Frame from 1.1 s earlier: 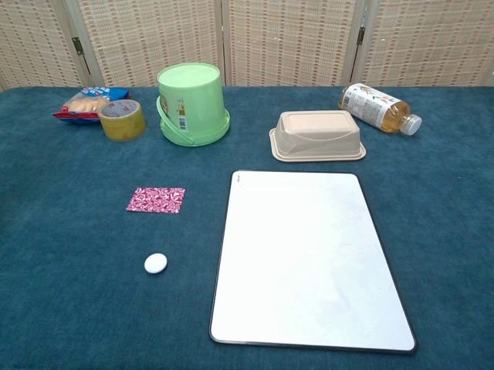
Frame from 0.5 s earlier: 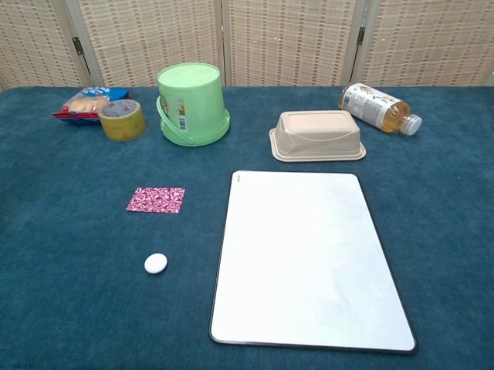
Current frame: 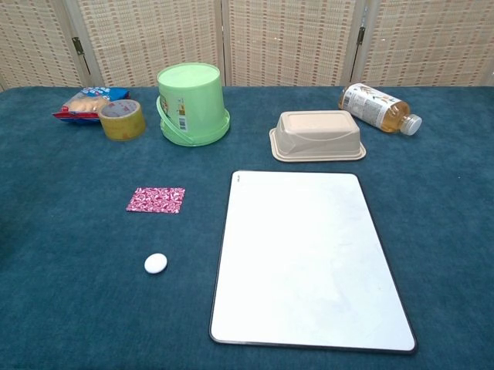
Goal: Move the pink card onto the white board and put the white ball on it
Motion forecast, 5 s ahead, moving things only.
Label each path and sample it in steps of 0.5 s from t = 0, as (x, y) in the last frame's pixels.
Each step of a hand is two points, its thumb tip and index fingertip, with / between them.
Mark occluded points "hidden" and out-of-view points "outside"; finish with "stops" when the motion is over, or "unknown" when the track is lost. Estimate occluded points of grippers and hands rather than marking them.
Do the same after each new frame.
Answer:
pink patterned card: (156, 200) (156, 200) (156, 200) (156, 200) (156, 200) (159, 200) (196, 195) (253, 218) (277, 232) (272, 240) (272, 240)
left robot hand: outside (59, 166)/(83, 127) (132, 192)/(156, 158) (147, 213)/(168, 181) (149, 214)/(166, 186) (152, 213)/(166, 187) (187, 205)/(203, 179) (243, 228)/(260, 200) (263, 241)/(283, 210) (234, 234)/(260, 200) (179, 245)/(204, 216)

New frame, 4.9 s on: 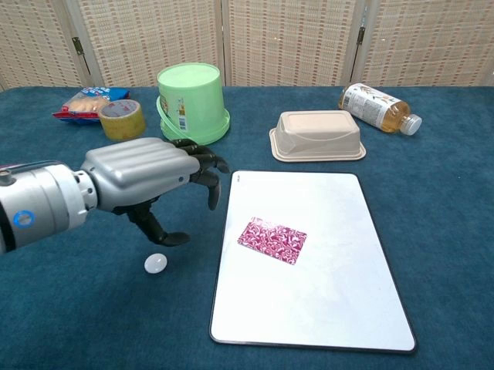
small flattened white ball: (156, 263) (156, 263) (156, 263) (159, 261) (158, 261) (188, 242) (234, 231) (280, 231) (279, 239) stops
left robot hand: (188, 238)/(212, 208) (158, 263)/(182, 236) (151, 274)/(172, 251) (154, 277)/(172, 253) (153, 273)/(170, 254) (182, 254)/(197, 235) (229, 243)/(242, 224) (277, 244)/(289, 224) (275, 247)/(295, 219) (228, 187)/(249, 154) (80, 153)/(97, 104)

